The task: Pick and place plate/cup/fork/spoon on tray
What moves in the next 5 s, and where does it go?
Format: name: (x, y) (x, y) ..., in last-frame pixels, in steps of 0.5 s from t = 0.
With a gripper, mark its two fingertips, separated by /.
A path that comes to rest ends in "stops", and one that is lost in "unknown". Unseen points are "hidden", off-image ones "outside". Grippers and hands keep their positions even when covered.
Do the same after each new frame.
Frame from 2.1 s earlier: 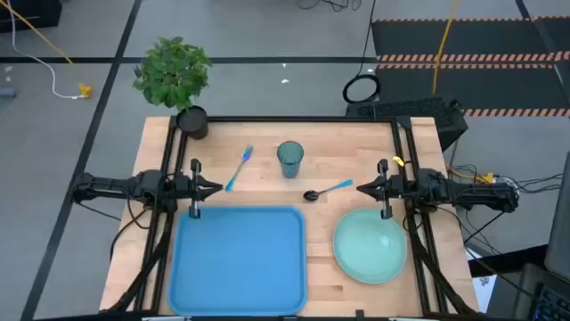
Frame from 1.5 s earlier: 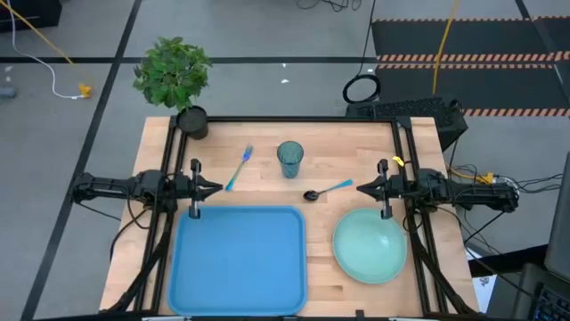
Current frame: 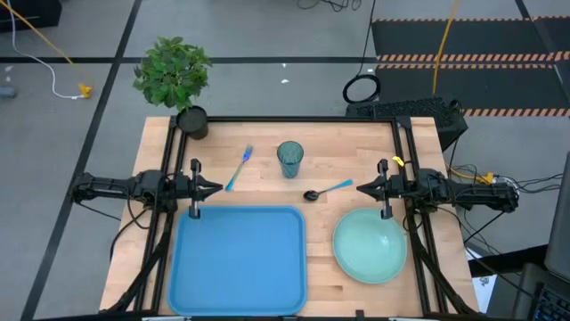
robot's left gripper: (223, 187)/(223, 189) (223, 187)/(223, 189) (223, 187)/(223, 189) (223, 187)/(223, 189) (222, 185)/(222, 187) (220, 174)/(220, 176) (232, 163)/(233, 166) (247, 176)/(247, 177) (252, 175)/(252, 177) stops
robot's right gripper: (356, 190)/(356, 190) (357, 188)/(357, 188) (372, 161)/(372, 161) (362, 140)/(362, 140) (328, 116)/(328, 116) (300, 128)/(300, 128) (292, 150)/(292, 148) (292, 165)/(292, 158) (292, 168)/(291, 160) (293, 164)/(293, 161) (293, 164)/(293, 164)

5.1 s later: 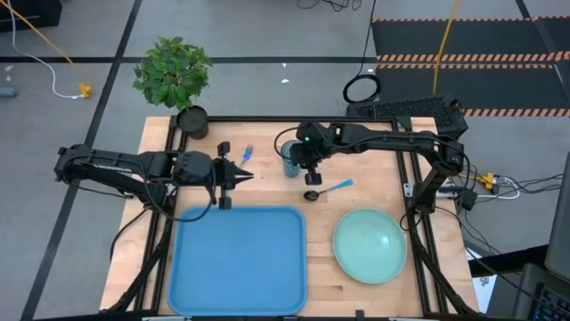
translucent teal cup: (292, 159) (289, 169) (289, 187) (289, 203) (289, 211) (291, 212) (290, 214) (289, 215) (293, 213) (290, 213) (287, 212)
robot's right gripper: (293, 164)/(293, 163) (292, 174)/(292, 174) (293, 200)/(293, 199) (291, 212)/(291, 212) (289, 221)/(289, 221) (292, 222)/(292, 222) (292, 223)/(292, 221) (293, 224)/(292, 220) (296, 223)/(295, 219) (291, 222)/(291, 217) (290, 223)/(289, 216)

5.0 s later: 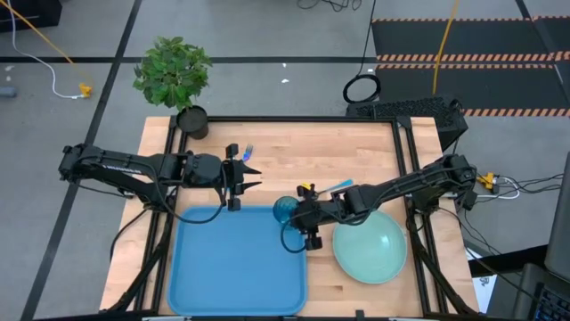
mint green plate: (370, 245) (370, 245) (370, 245) (370, 245) (370, 245) (370, 242) (366, 235) (356, 219) (331, 207) (311, 215) (291, 222)
robot's left gripper: (261, 173)/(261, 182) (261, 174)/(261, 182) (260, 189)/(260, 198) (259, 203)/(259, 212) (265, 208)/(265, 218) (266, 210)/(265, 219) (266, 206)/(266, 216) (266, 204)/(266, 214) (267, 203)/(267, 213) (259, 230)/(257, 241) (268, 252)/(265, 261)
robot's right gripper: (290, 223)/(289, 216) (297, 229)/(296, 217) (325, 255)/(326, 243) (344, 289)/(345, 277) (351, 287)/(353, 276) (359, 274)/(361, 266) (361, 266)/(361, 266) (355, 247)/(355, 247) (334, 245)/(334, 245) (318, 255)/(318, 255) (307, 257)/(307, 257)

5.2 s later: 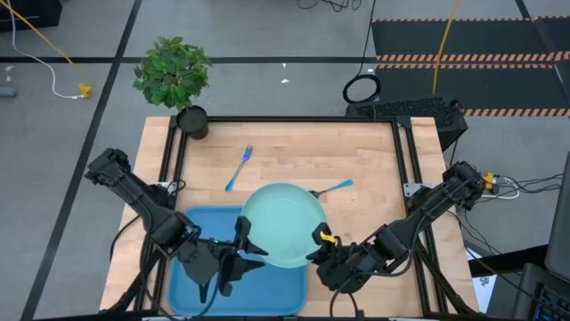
mint green plate: (283, 226) (282, 226) (282, 226) (274, 222) (265, 218) (249, 222) (241, 237) (242, 252) (249, 258) (251, 257) (253, 253)
robot's left gripper: (269, 255)/(265, 264) (264, 258)/(260, 267) (265, 252)/(262, 259) (262, 260)/(261, 261) (252, 258)/(251, 259) (232, 261)/(232, 261) (220, 277)/(220, 278) (228, 289)/(228, 289) (233, 294)/(233, 294) (236, 293)/(235, 293) (240, 287)/(239, 290)
robot's right gripper: (307, 257)/(307, 257) (308, 258)/(308, 258) (308, 258)/(308, 258) (306, 259)/(305, 257) (307, 266)/(303, 255) (319, 269)/(317, 256) (320, 269)/(319, 255) (317, 262)/(316, 249) stops

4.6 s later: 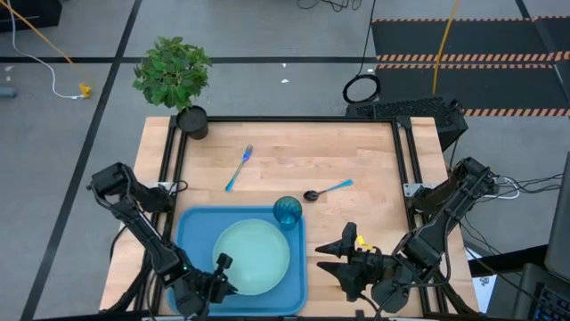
robot's left gripper: (237, 291)/(236, 293) (239, 288)/(238, 292) (241, 287)/(240, 290) (242, 233)/(243, 236) (240, 171)/(242, 174) (232, 161)/(237, 165) (233, 159)/(239, 163) (237, 163)/(243, 167) (239, 163)/(245, 167) (242, 165)/(244, 167) (242, 171)/(242, 172)

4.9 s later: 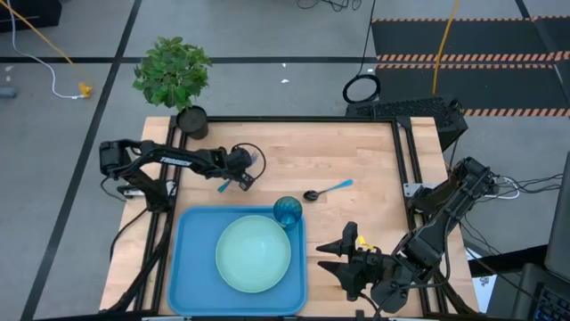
fork with blue handle: (239, 171) (236, 193) (224, 212) (206, 236) (201, 249) (204, 250) (205, 249) (206, 249) (208, 249) stops
robot's left gripper: (241, 170)/(242, 170) (241, 190)/(241, 190) (236, 214)/(236, 214) (207, 228)/(207, 228) (199, 249)/(200, 250) (205, 247)/(206, 247) (209, 247)/(210, 247) (210, 247)/(212, 247) (212, 247)/(213, 247) (209, 247)/(215, 247) (207, 239)/(213, 240)
robot's right gripper: (318, 262)/(317, 249) (318, 262)/(317, 249) (323, 270)/(320, 258) (326, 272)/(323, 260) (330, 268)/(327, 255) (330, 267)/(327, 255) (330, 268)/(327, 255) (330, 268)/(327, 255) (330, 267)/(327, 255) (330, 267)/(327, 255) (329, 241)/(326, 230)

